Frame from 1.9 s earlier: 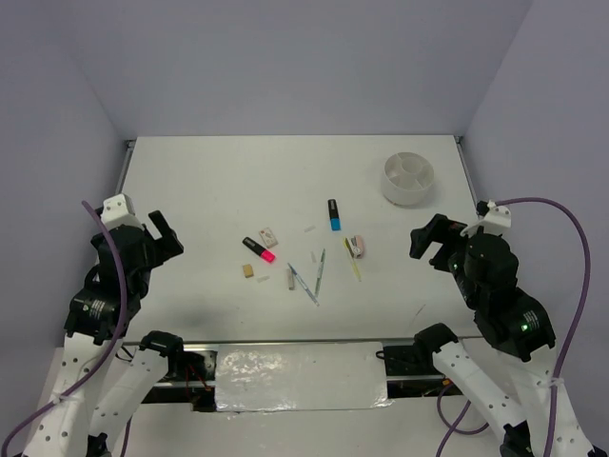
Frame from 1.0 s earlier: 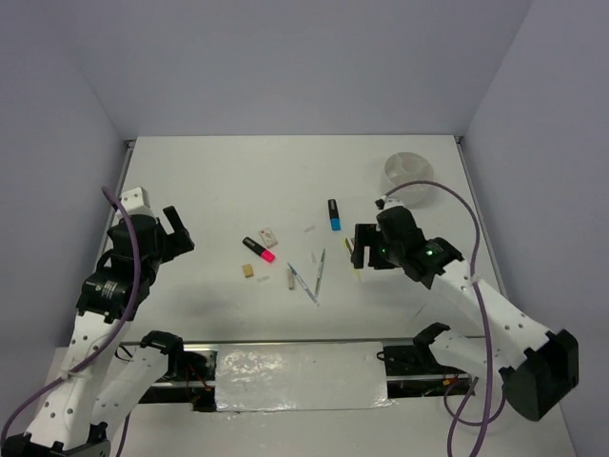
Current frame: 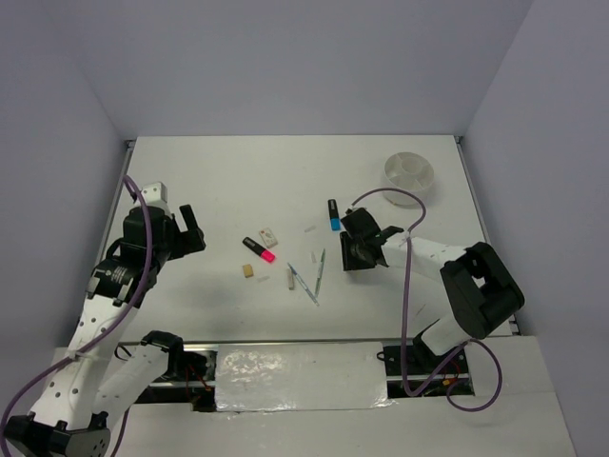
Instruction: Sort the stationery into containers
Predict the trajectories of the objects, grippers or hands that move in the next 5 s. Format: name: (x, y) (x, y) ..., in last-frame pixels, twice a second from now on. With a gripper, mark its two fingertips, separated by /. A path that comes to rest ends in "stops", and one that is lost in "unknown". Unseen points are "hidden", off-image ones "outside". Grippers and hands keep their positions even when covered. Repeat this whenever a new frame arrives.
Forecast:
thin yellow pen: hidden (348, 259) (348, 259) (359, 253) (370, 247) (385, 257) (389, 263) (387, 265) (386, 266) (380, 264) (343, 271)
clear pen cap: (313, 257) (313, 257) (313, 257) (313, 257) (313, 257) (313, 257) (313, 257) (313, 257) (313, 257) hidden (285, 220)
robot's left gripper: (166, 240)/(200, 232) (167, 239)/(200, 232) (167, 239)/(201, 232) (177, 240)/(210, 233) (272, 218)/(299, 212) (300, 238)/(319, 234) (303, 249)/(314, 247) (308, 253)/(317, 251) (310, 254)/(313, 254) (306, 249)/(306, 249) (283, 207)/(284, 207)
robot's right gripper: (346, 267)/(356, 266) (342, 263)/(352, 262) (340, 255)/(343, 254) (339, 245)/(339, 245) (369, 241)/(369, 241) (389, 254)/(389, 254) (388, 257)/(388, 257) (386, 259)/(386, 259) (385, 259)/(385, 259) (380, 258)/(380, 258) (346, 264)/(346, 264)

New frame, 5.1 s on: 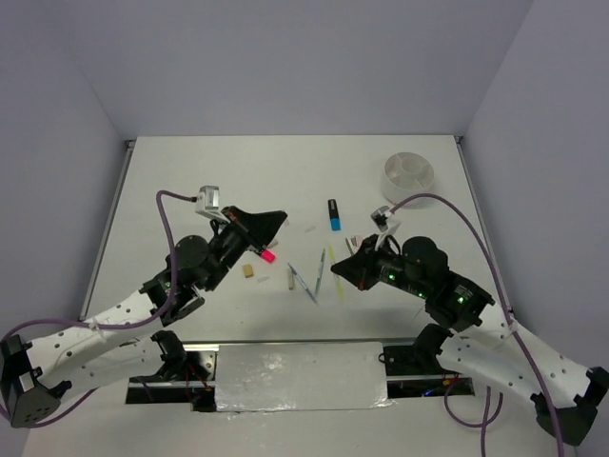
thin yellow pen: (336, 272) (322, 269) (308, 265) (302, 267) (301, 265) (300, 259) (301, 253) (301, 249) (303, 249) (308, 254) (306, 256)
clear pen cap: (285, 220) (287, 223) (288, 225) (288, 226) (286, 226) (288, 226) (290, 224) (292, 221) (295, 222) (301, 227) (298, 227)
robot's left gripper: (283, 212)/(283, 212) (280, 214)/(280, 214) (285, 220)/(285, 220) (285, 220)/(285, 220) (284, 221)/(284, 221) (286, 222)/(286, 222) (289, 223)/(292, 226) (292, 227)/(296, 230) (304, 230)/(305, 231) (311, 237)/(311, 239) (296, 215)/(309, 238)
robot's right gripper: (333, 266)/(333, 266) (307, 273)/(307, 273) (304, 262)/(304, 262) (300, 262)/(300, 262) (299, 261)/(299, 261) (298, 256)/(298, 256) (299, 248)/(299, 248) (297, 246)/(297, 246) (295, 246)/(300, 242) (292, 258)/(294, 256) (289, 259)/(291, 257)

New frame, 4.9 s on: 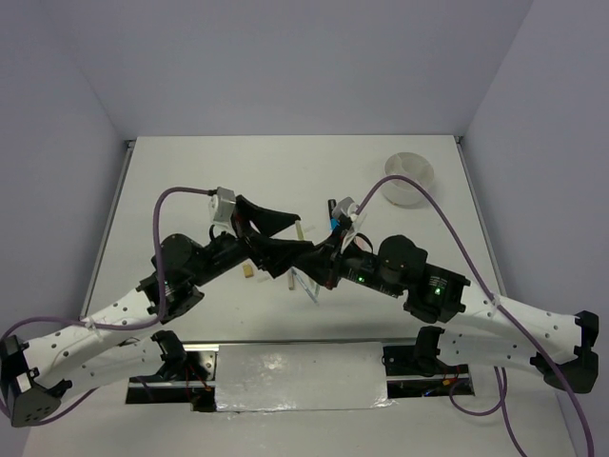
thin yellow pen: (306, 255) (304, 259) (304, 255) (301, 234) (296, 225) (292, 224) (325, 204) hidden hidden hidden hidden
clear pen cap: (298, 227) hidden hidden hidden hidden (295, 199) (330, 184) hidden hidden hidden hidden
robot's left gripper: (299, 217)/(312, 241) (296, 213)/(306, 227) (305, 221)/(306, 222) (301, 197)/(302, 197) (300, 192)/(301, 193) (306, 198)/(309, 200) (239, 169)/(272, 163) (201, 235)/(238, 236) (195, 253)/(228, 260) (207, 254)/(240, 264) (209, 254)/(242, 265)
robot's right gripper: (291, 258)/(292, 257) (286, 261)/(288, 259) (288, 257)/(289, 255) (288, 228)/(290, 226) (283, 230)/(285, 227) (275, 231)/(276, 229) (289, 225)/(291, 224) (396, 152)/(398, 152) (412, 143)/(414, 144) (415, 148)/(417, 149) (413, 148)/(430, 152)

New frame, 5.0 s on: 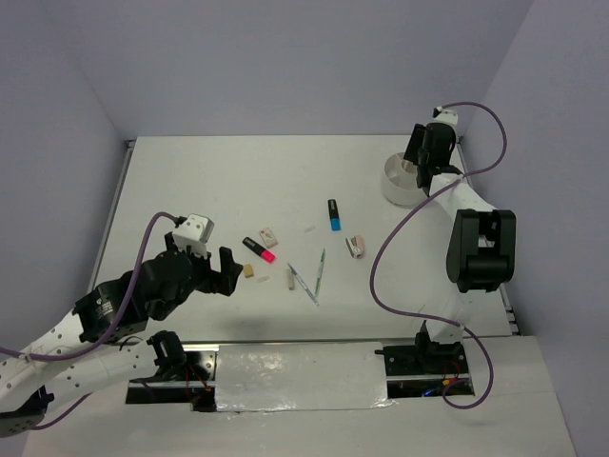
clear pen cap: (264, 279) (264, 279) (264, 279) (264, 279) hidden hidden (264, 279) (264, 279) hidden hidden (244, 228)
robot's left gripper: (209, 254)/(242, 265) (204, 253)/(239, 260) (191, 252)/(228, 255) (217, 252)/(249, 263) (258, 263)/(275, 281) (254, 269)/(265, 281) (258, 271)/(268, 282) (259, 276)/(267, 284) (263, 279)/(266, 283) (264, 275)/(266, 277) (251, 235)/(254, 236)
robot's right gripper: (413, 148)/(430, 152) (401, 129)/(423, 137) (332, 192)/(355, 189) (317, 236)/(340, 236) (352, 236)/(374, 237) (354, 245)/(376, 245) (357, 247)/(379, 246) (358, 247)/(379, 246) (358, 247)/(379, 246) (349, 249)/(373, 249) (328, 256)/(356, 257)

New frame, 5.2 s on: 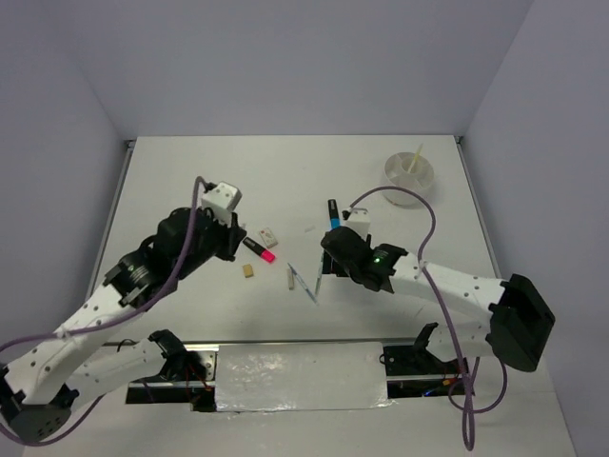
thin green pen: (321, 272) (321, 272) (321, 272) (323, 273) (328, 271) (335, 265) (325, 271) (309, 279) (310, 272) (310, 271) (309, 265)
clear pen cap: (244, 228) (228, 233) (228, 233) (229, 233) (244, 229) (275, 221) (295, 219) (297, 224) stops
robot's left gripper: (242, 229)/(245, 231) (226, 232)/(229, 233) (230, 234)/(232, 235) (231, 234)/(233, 235) (233, 235)/(235, 236) (271, 225)/(272, 226) (300, 221)/(300, 223) (297, 226)/(297, 228) stops
robot's right gripper: (327, 262)/(349, 263) (318, 264)/(333, 265) (316, 267)/(330, 268) (322, 266)/(330, 267) (334, 265)/(336, 265) (347, 239)/(348, 239) (319, 270)/(320, 268) (305, 274)/(306, 273) (306, 267)/(308, 265) (307, 265)/(308, 263) (305, 259)/(307, 257)

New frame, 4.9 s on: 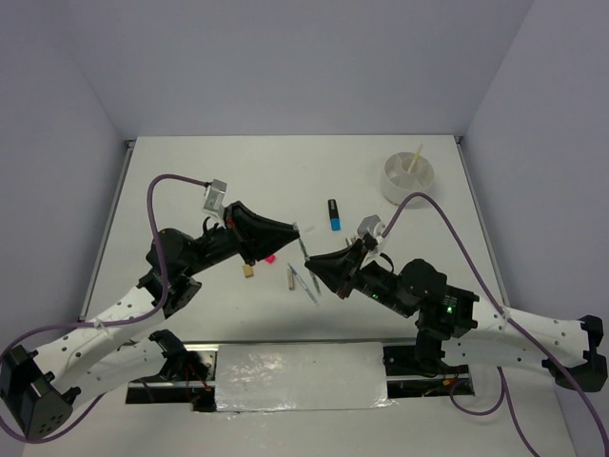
thin green pen: (309, 266) (306, 260) (300, 253) (301, 254) (302, 259) (302, 261) (301, 261) (298, 261) (286, 243) (281, 237) hidden
robot's left gripper: (297, 229)/(297, 231) (298, 230)/(299, 232) (297, 230)/(299, 237) (298, 237)/(298, 237) (301, 249)/(301, 249) (299, 241)/(300, 251) (290, 217)/(296, 246) (296, 225)/(297, 228) (288, 212)/(288, 212) (280, 209)/(280, 209) (274, 197)/(286, 210)
robot's right gripper: (306, 261)/(307, 259) (304, 255)/(306, 254) (297, 248)/(298, 246) (295, 249)/(296, 247) (279, 261)/(282, 257) (280, 262)/(282, 260) (280, 263)/(281, 261) (278, 266)/(279, 264) (272, 245)/(274, 243) (265, 245)/(267, 243) (257, 240)/(258, 238)

